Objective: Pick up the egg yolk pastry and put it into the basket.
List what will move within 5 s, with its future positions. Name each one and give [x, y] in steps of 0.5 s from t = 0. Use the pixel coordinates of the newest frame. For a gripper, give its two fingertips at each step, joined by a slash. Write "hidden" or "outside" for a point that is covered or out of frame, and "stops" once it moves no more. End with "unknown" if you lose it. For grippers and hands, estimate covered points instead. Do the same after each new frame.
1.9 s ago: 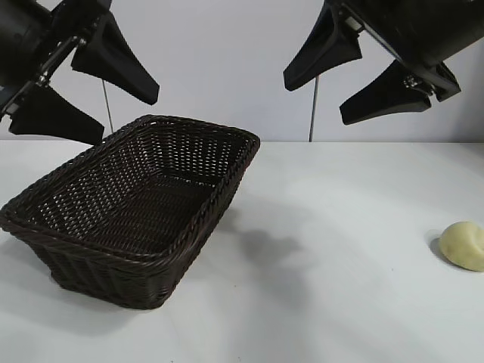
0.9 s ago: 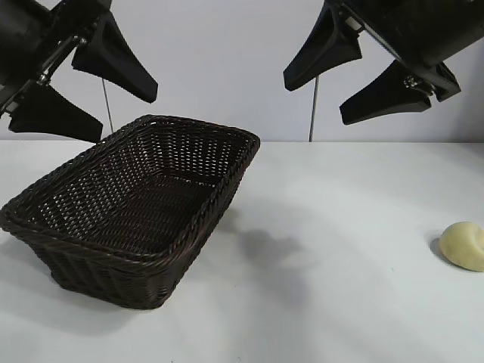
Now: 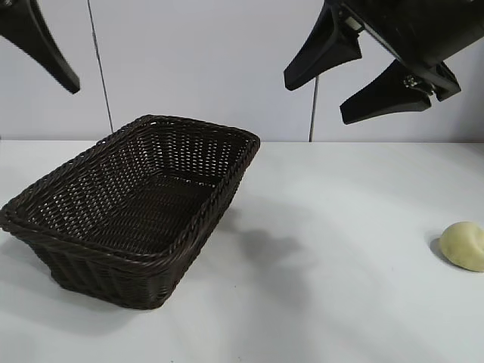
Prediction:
dark brown wicker basket: [133, 209] [133, 209] [133, 209] [133, 209] [133, 209] [133, 209] [133, 209] [164, 209] [174, 197] [194, 188] [207, 212]
robot's left gripper: [18, 138]/[70, 103] outside/[26, 178] outside/[56, 190] [3, 244]/[55, 198] [35, 290]/[83, 248] [51, 287]/[96, 247] [57, 291]/[91, 260] [68, 282]/[76, 275] [79, 241]/[88, 236] [82, 196]/[90, 192] [106, 195]/[113, 193]

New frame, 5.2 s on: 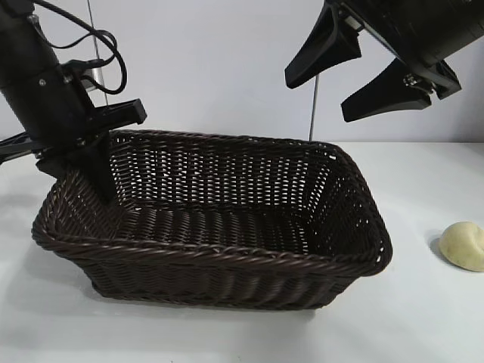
dark brown wicker basket: [212, 222] [214, 229] [215, 235] stops
robot's left gripper: [108, 205]/[115, 204] [114, 222]/[121, 220] [103, 220]/[139, 211] [72, 163]/[115, 159] outside/[36, 144] outside outside outside stops
robot's right gripper: [297, 92]/[333, 115] [297, 92]/[333, 115] [297, 92]/[333, 115] [297, 92]/[333, 115] [297, 92]/[333, 115] [297, 92]/[333, 115] [297, 92]/[333, 115] [297, 92]/[333, 115] [297, 92]/[333, 115] [297, 91]/[333, 115] [313, 97]/[350, 121]

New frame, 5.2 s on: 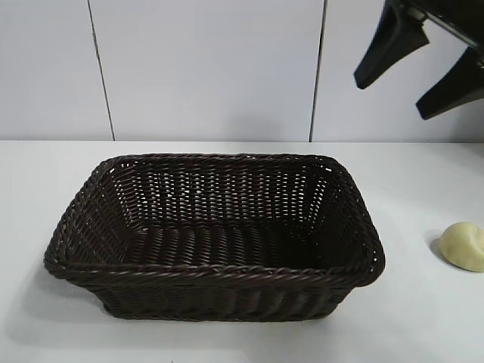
pale yellow egg yolk pastry: [465, 247] [465, 247] [465, 247] [466, 247] [469, 247] [473, 199] [442, 125] [328, 132] [259, 189] [214, 235] [214, 238]
robot's right gripper: [365, 93]/[406, 114] [477, 111]/outside [467, 177]/outside [456, 233]/outside [477, 242]/[479, 243] [482, 209]/outside [467, 102]/[469, 102] [303, 110]/[305, 111] [213, 163]/[214, 163] [210, 223]/[222, 225] [204, 183]/[245, 192]

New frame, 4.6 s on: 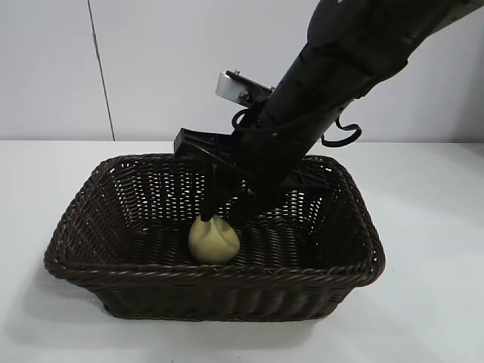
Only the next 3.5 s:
robot's right gripper: [206, 221]/[225, 226] [209, 173]/[250, 181] [300, 125]/[340, 127] [434, 123]/[477, 124] [463, 111]/outside outside outside outside

